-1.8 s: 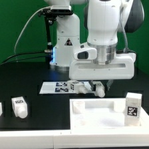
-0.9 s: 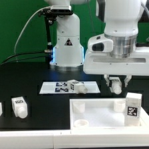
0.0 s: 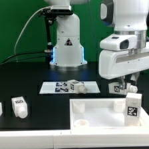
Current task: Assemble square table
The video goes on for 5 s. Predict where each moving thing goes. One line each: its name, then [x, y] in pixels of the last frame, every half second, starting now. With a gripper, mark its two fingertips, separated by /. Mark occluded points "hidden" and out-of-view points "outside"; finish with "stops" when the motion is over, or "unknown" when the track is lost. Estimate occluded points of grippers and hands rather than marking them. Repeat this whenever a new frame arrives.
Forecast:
white table leg with tags: [122, 88] [122, 89] [122, 89] [123, 90] [129, 92] [131, 92] stops
gripper: [126, 88]/[132, 86] [121, 90]/[122, 89] [127, 87]/[125, 86] [131, 86]/[127, 85] [140, 87]/[132, 88] [143, 87]/[128, 88] outside/[136, 79] outside/[145, 81] [148, 79]/outside [147, 79]/outside [128, 82]/outside

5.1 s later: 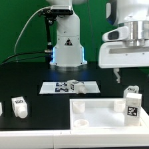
gripper: [125, 82]/[147, 81] [118, 85]/[142, 85] [124, 84]/[145, 85] [116, 85]/[139, 86] [117, 85]/[141, 86] [115, 83]/[138, 85] [116, 86]/[137, 89] [122, 86]/[143, 90] [124, 85]/[145, 88] [121, 86]/[141, 90] [117, 90]/[135, 95]

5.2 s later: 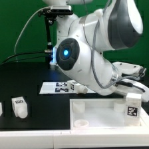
white table leg with tags: [131, 92] [131, 92] [124, 84] [116, 81] [107, 82] [99, 78] [100, 79] [102, 79] [96, 79] [87, 83] [84, 91]
gripper: [118, 91]/[136, 96] [122, 92]/[133, 96] [115, 88]/[123, 90] [112, 81]/[121, 82] [90, 68]/[100, 67] [89, 73]/[100, 72] [95, 70]/[107, 68] [96, 65]/[109, 64] [84, 69]/[97, 68] [82, 68]/[96, 68] [73, 80]/[87, 80]

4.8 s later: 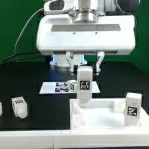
white table leg with tags: [85, 86] [84, 97] [83, 106] [82, 108] stops
gripper: [78, 74]/[92, 74] [74, 88]/[88, 89] [77, 96]/[90, 97] [77, 97]/[91, 97] [67, 92]/[97, 92] [72, 97]/[103, 95] [73, 102]/[97, 102] [76, 102]/[89, 104] [79, 102]/[83, 105] [71, 99]/[93, 102] [66, 101]/[96, 99]

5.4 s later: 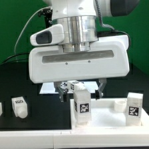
gripper: [68, 101]/[95, 99] [75, 100]/[88, 100] [80, 99]/[83, 102] [75, 98]/[92, 102] [69, 100]/[98, 100] [77, 101]/[93, 101] [79, 100]/[87, 103] [79, 101]/[84, 104] [75, 101]/[101, 106] [68, 102]/[98, 101] [75, 102]/[88, 102]

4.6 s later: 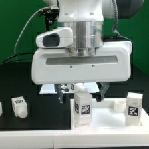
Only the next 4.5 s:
gripper: [67, 102]/[97, 101] [75, 102]/[89, 102] [82, 102]/[91, 105] [88, 102]/[90, 107] [79, 100]/[98, 107] [74, 102]/[101, 105] [77, 103]/[95, 105] [80, 102]/[87, 106] [86, 102]/[86, 106] [80, 101]/[93, 108]

